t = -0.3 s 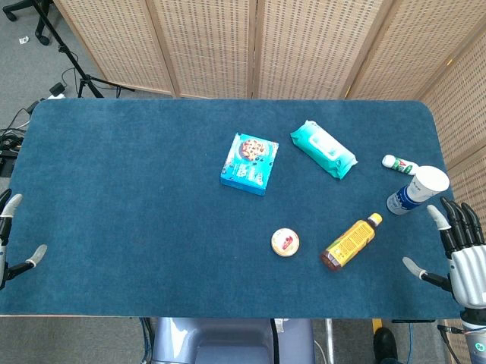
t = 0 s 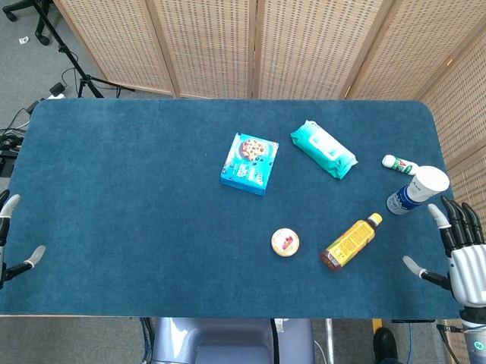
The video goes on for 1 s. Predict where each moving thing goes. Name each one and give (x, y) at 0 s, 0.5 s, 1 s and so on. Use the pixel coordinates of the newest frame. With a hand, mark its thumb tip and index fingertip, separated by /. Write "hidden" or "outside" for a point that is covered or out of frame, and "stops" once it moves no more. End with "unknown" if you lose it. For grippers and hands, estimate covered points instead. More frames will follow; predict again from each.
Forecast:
left hand: (43, 247)/(17, 196) (36, 247)/(7, 196) (34, 247)/(4, 196)
right hand: (405, 258)/(430, 206) (434, 233)/(450, 191) (446, 223)/(443, 188)

